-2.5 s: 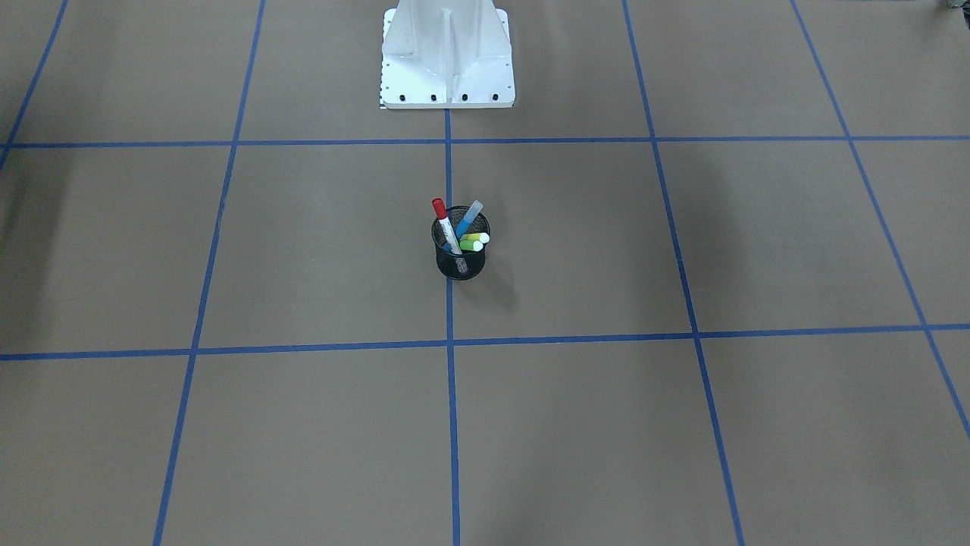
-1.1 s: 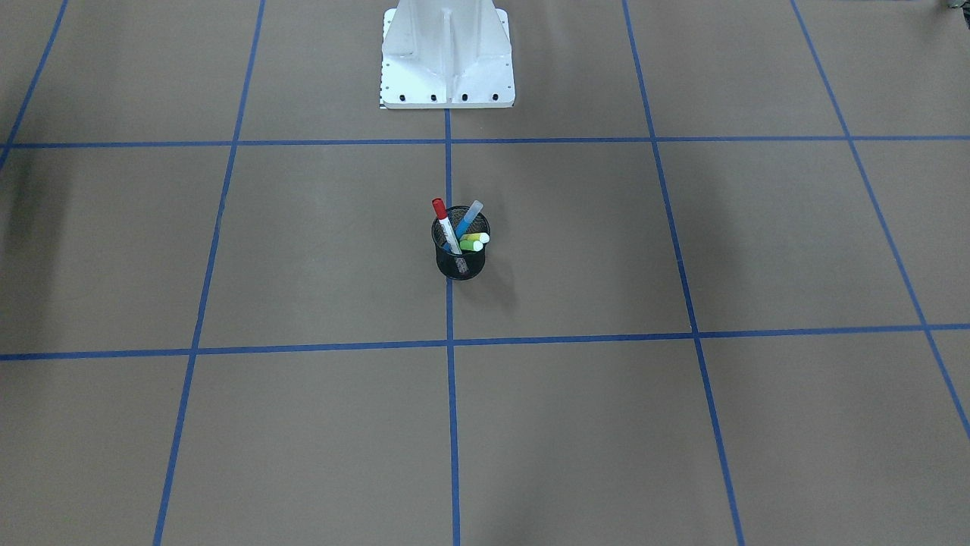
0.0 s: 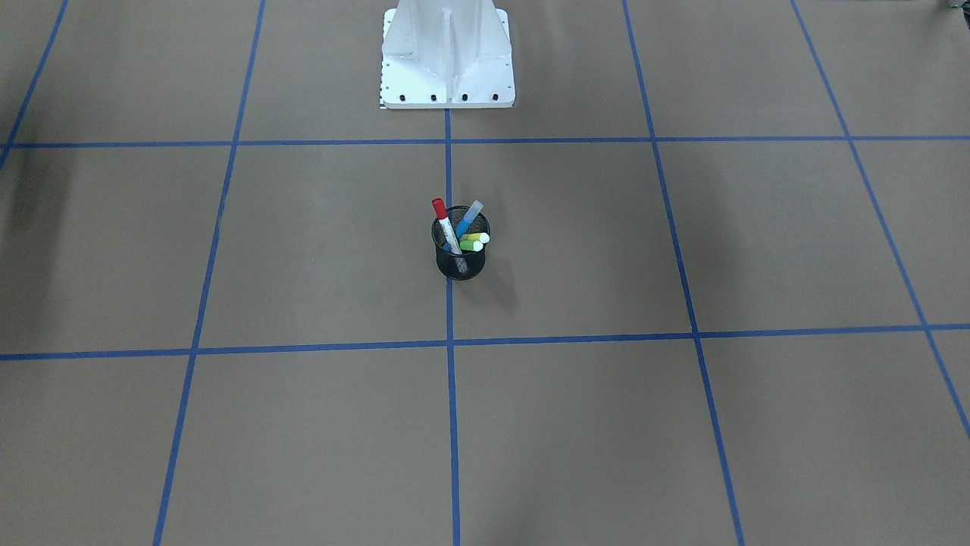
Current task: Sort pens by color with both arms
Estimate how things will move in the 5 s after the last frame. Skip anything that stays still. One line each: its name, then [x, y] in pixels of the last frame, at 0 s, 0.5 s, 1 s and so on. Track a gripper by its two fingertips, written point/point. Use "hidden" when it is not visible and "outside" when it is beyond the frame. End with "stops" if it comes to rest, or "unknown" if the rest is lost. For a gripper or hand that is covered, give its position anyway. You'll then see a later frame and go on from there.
robot's right gripper: outside outside outside outside [175, 303]/[108, 286] [336, 228]/[272, 223] [406, 190]/[346, 180] [460, 173]/[408, 147] [477, 191]/[434, 155] [481, 206]/[443, 174] [485, 215]/[450, 187]

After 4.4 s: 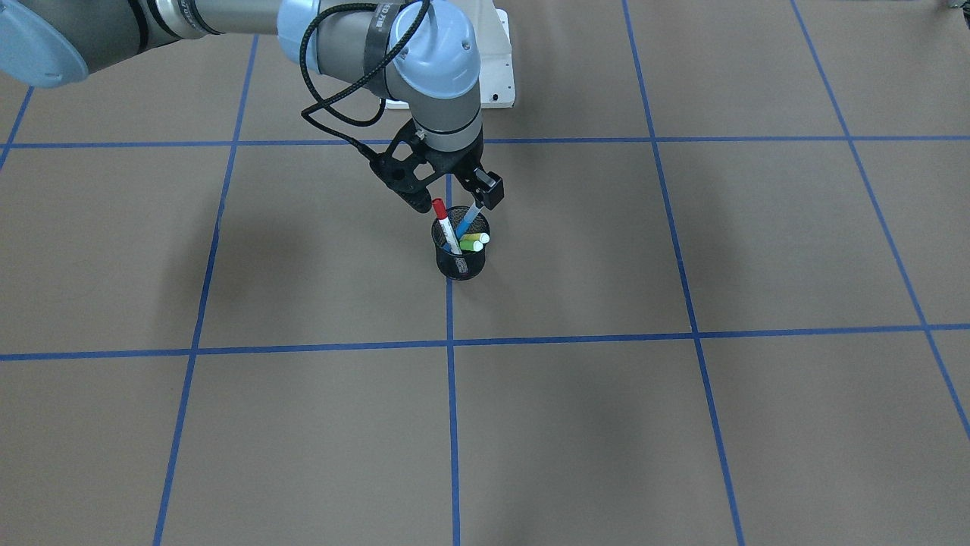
robot's right gripper: [481, 203]/[441, 170] [482, 214]/[447, 185] [488, 213]/[455, 188] [486, 207]/[460, 187] [483, 212]/[459, 194] [484, 211]/[462, 196] [484, 206]/[465, 194] [484, 204]/[467, 192] [483, 206]/[466, 195] stops

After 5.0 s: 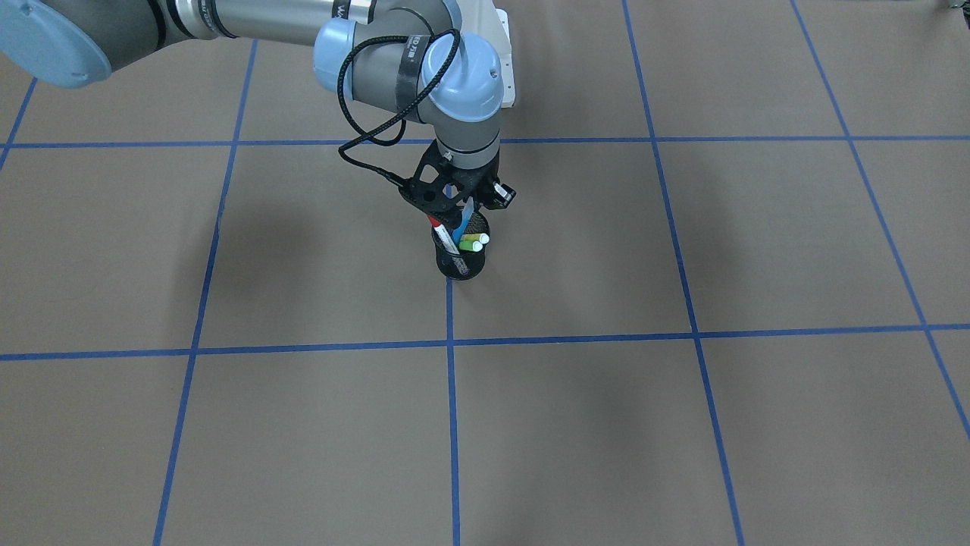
blue pen: [461, 231] [476, 222] [469, 193] [471, 183] [483, 194] [497, 211] [493, 221] [474, 233] [411, 254] [348, 275] [296, 338]
white marker with red cap: [450, 246] [472, 254] [472, 255] [471, 255] [471, 255] [471, 255] [471, 255] [470, 254] [461, 249] [453, 244] [450, 243]
robot's left gripper: outside outside outside outside outside/[963, 292] [910, 278]/[854, 290] [873, 279]/[815, 291] [873, 281]/[815, 293] [832, 287]/[774, 303] [782, 290]/[723, 311] [694, 274]/[639, 303]
robot's right gripper: [479, 205]/[470, 200] [496, 193]/[487, 188] [493, 147]/[482, 141] [488, 142]/[477, 137] [494, 159]/[483, 156] [513, 171]/[501, 168] [510, 186]/[499, 184] [493, 195]/[483, 191] [476, 181]/[465, 178] [391, 210]/[380, 207] [247, 290]/[233, 291]

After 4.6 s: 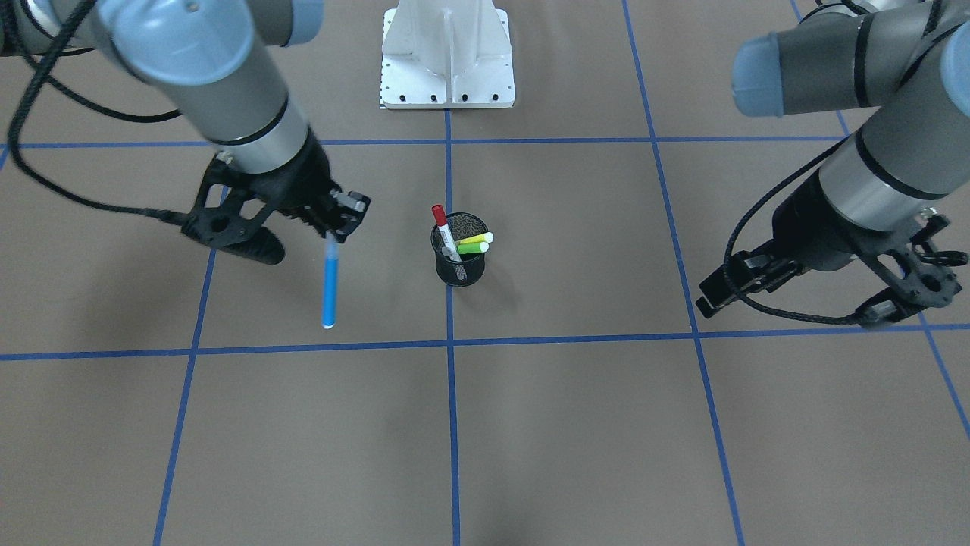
blue pen: [330, 281] [284, 359] [237, 438] [261, 436] [291, 423] [317, 410] stops
white marker with red cap: [450, 243] [450, 243] [450, 243] [450, 243] [450, 243] [450, 243] [450, 243] [443, 230] [435, 218] [416, 263] [395, 320]
robot's left gripper: [762, 288]/[704, 310] [657, 266]/[603, 298] [530, 225]/[482, 256] [479, 193]/[436, 219] [461, 187]/[424, 210] [455, 205]/[425, 225] [450, 214]/[432, 225] [443, 215]/[435, 221] [430, 192]/[421, 196] [411, 180]/[400, 183] [378, 264]/[365, 266]
robot's right gripper: [346, 235]/[334, 232] [241, 311]/[227, 312] [241, 399]/[227, 399] [270, 395]/[258, 393] [303, 382]/[292, 381] [323, 372]/[309, 371] [316, 382]/[266, 380] [188, 409]/[126, 394] [125, 425]/[63, 402] [73, 399]/outside [34, 348]/outside

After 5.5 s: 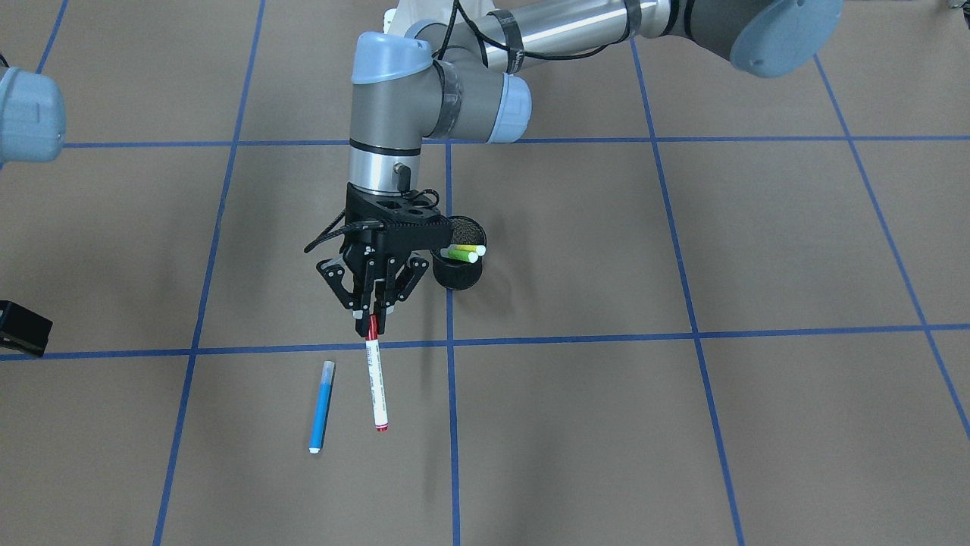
white marker with red cap: [376, 373] [380, 396] [382, 406] stops
robot's left gripper: [375, 331]/[363, 333] [374, 358]/[361, 361] [380, 333]/[313, 337] [460, 292]/[385, 291] [634, 226]/[564, 231] [758, 222]/[692, 225] [871, 235]/[804, 233] [931, 227]/[865, 222] [952, 227]/[885, 221] stops
robot's right gripper: [39, 349]/outside [46, 358]/outside [50, 358]/outside [125, 355]/[43, 343] [263, 334]/[191, 305] [422, 271]/[353, 258] [459, 244]/[397, 248] [478, 253]/[432, 267] [482, 242]/[441, 257] [459, 246]/[428, 258] [456, 246]/[425, 259]

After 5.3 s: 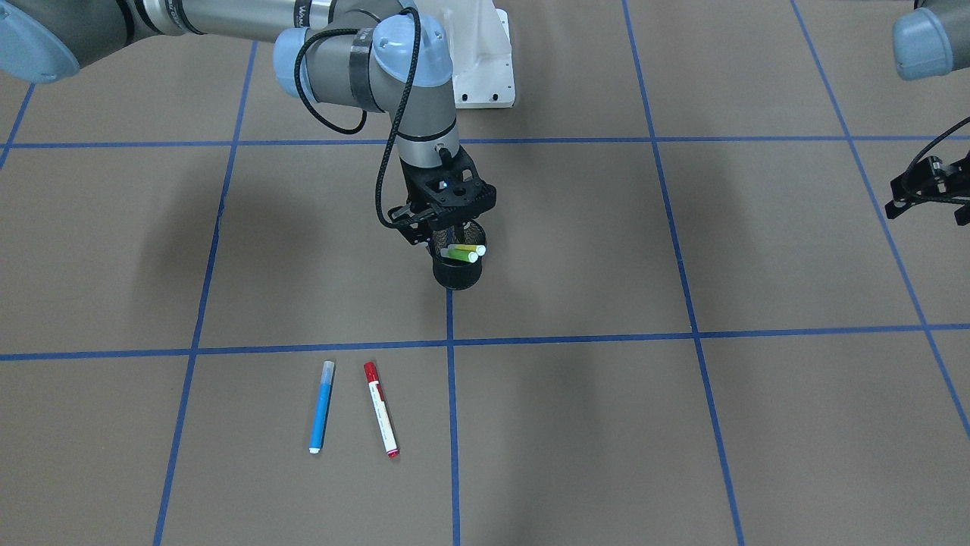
green highlighter: [461, 255] [461, 255] [461, 255] [467, 258] [464, 255] [461, 252] [451, 243] [440, 234] [430, 232] [426, 299] [422, 367]
robot's left gripper: [955, 222]/[891, 215] [956, 221]/[891, 214] [958, 220]/[893, 214] [959, 220]/[894, 213] [959, 220]/[894, 213] [960, 220]/[895, 213] [961, 220]/[896, 213] [949, 220]/[885, 216] [893, 219]/[828, 224] [733, 217]/[665, 222] [586, 232]/[523, 236]
robot's right gripper: [460, 242]/[432, 254] [459, 244]/[439, 253] [471, 246]/[451, 256] [477, 255]/[455, 265] [481, 254]/[460, 265] [477, 257]/[457, 266] [473, 257]/[464, 261] [467, 245]/[456, 249] [435, 233]/[422, 238] [379, 333]/[363, 338] [386, 422]/[370, 429]

